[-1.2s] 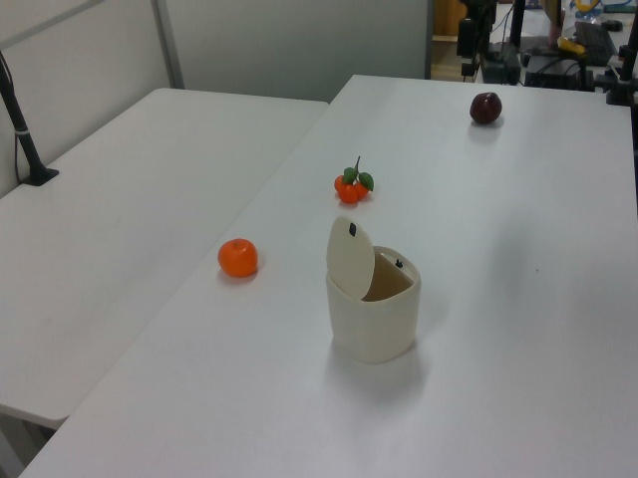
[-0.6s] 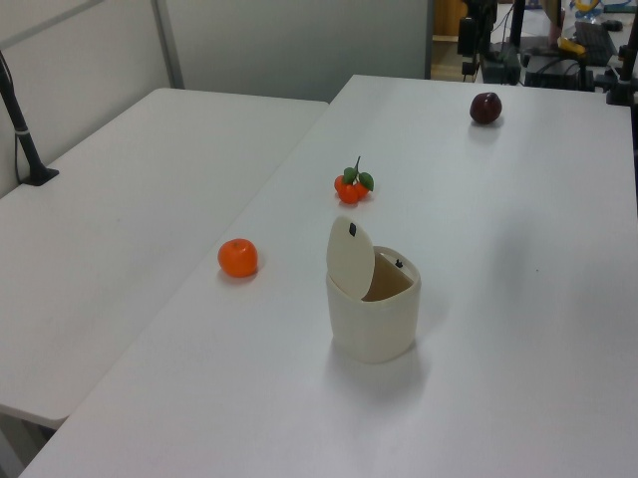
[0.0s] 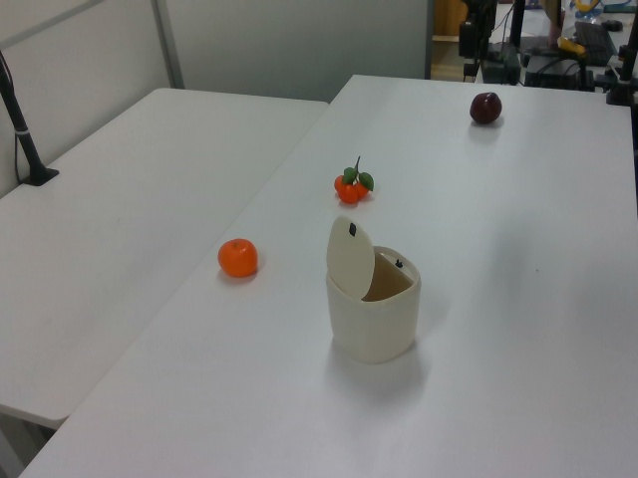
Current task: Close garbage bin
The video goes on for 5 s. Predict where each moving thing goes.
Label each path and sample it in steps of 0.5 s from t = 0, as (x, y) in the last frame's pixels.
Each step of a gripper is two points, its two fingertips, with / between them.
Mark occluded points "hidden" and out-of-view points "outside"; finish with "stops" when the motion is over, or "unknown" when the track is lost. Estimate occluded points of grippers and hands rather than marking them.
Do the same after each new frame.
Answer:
gripper: (482, 58)/(470, 75) (476, 71)/(475, 71) (426, 89)/(426, 89) (382, 121)/(382, 121) (343, 173)/(343, 173) (333, 212)/(333, 212) (340, 224)/(340, 224) (361, 233)/(361, 234) (381, 254)/(381, 254) (383, 267)/(383, 267) (383, 268)/(383, 269)

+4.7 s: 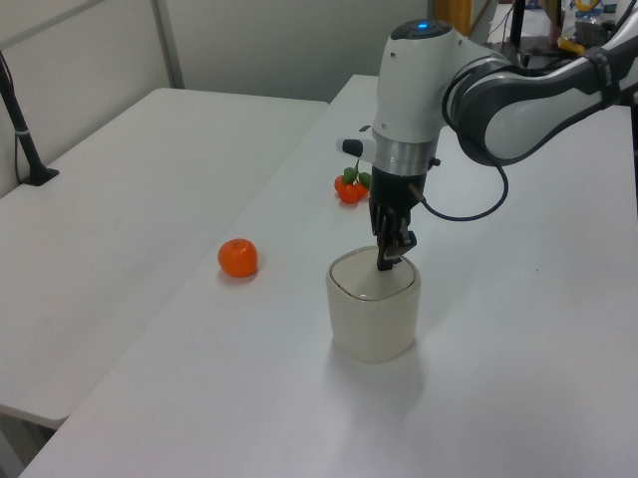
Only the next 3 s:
gripper: (383, 267)/(383, 267) (383, 268)/(383, 269) (383, 268)/(383, 268) (382, 224)/(383, 225) (416, 136)/(416, 136) (466, 81)/(466, 81) (474, 70)/(469, 81)

